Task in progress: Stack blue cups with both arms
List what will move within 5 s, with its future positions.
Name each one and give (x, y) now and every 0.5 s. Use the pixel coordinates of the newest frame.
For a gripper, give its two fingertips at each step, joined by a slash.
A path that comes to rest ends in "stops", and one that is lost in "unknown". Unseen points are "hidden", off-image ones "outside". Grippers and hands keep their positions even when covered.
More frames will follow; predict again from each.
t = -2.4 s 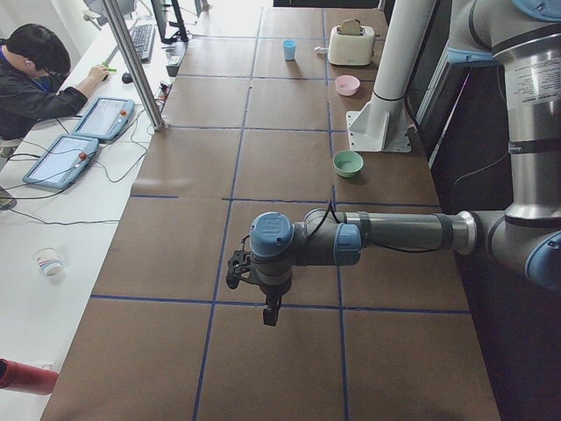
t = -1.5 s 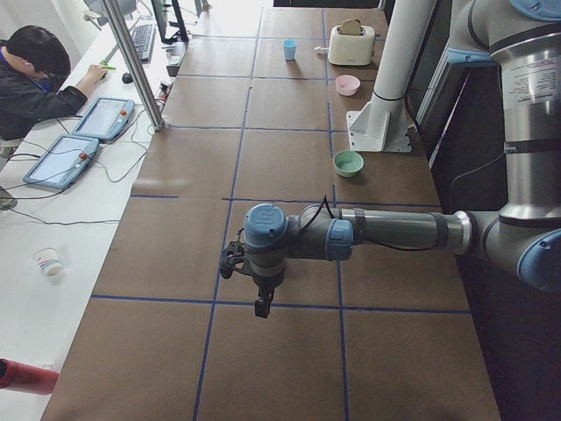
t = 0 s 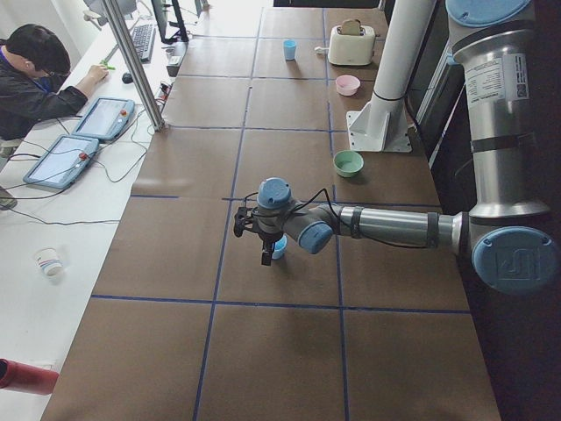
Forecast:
light blue cup: (278, 246) (278, 246) (278, 246) hidden hidden hidden hidden (275, 120) hidden hidden hidden
robot's left gripper: (267, 262)/(272, 237) (273, 269)/(277, 246) (273, 268)/(276, 250) (275, 253)/(275, 252) (268, 220)/(269, 219) (261, 166)/(261, 165) (271, 133)/(272, 132) (275, 126)/(275, 125) (274, 129)/(275, 120) (270, 133)/(274, 117) (248, 172)/(258, 155)

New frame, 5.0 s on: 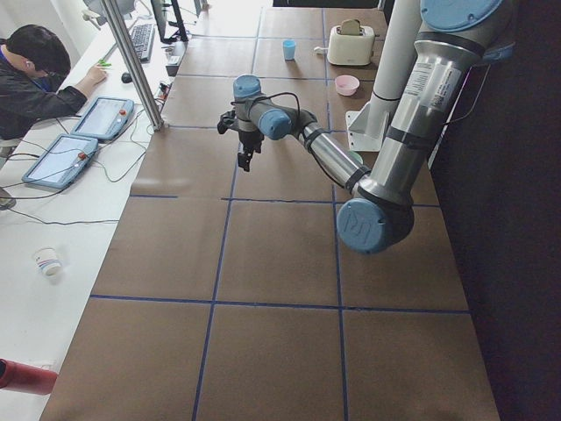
light blue cup: (289, 50) (289, 50) (289, 50) (289, 50) (289, 50) (289, 50) (289, 50) (289, 50) (283, 56) (276, 64) (272, 75)
robot's left gripper: (248, 171)/(259, 154) (240, 251)/(254, 226) (280, 307)/(288, 275) (285, 305)/(290, 272) (283, 303)/(289, 271) (282, 301)/(288, 269) (282, 301)/(288, 268) (282, 300)/(288, 268) (283, 302)/(288, 270) (284, 307)/(288, 274) (281, 309)/(286, 277)
robot's right gripper: (291, 4)/outside (287, 4)/outside (285, 6)/outside (282, 19)/(281, 13) (286, 34)/(286, 28) (290, 41)/(289, 33) (291, 45)/(290, 38) (289, 46)/(289, 45) (287, 45)/(287, 44) (273, 51)/(274, 50) (275, 72)/(275, 72)

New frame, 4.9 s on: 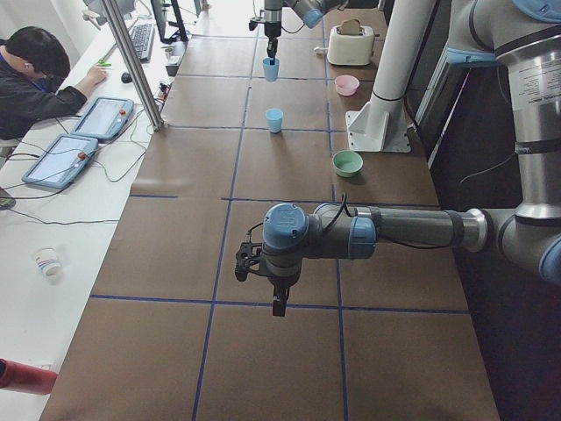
light blue cup: (271, 69) (276, 88) (278, 102) (277, 108) (276, 113) stops
robot's right gripper: (273, 65)/(273, 64) (280, 88)/(280, 88) (280, 98)/(280, 98) (278, 102)/(278, 101) (278, 104)/(280, 99) (262, 82)/(265, 73) (257, 44)/(256, 36) (277, 16)/(273, 9) (293, 6)/outside stops

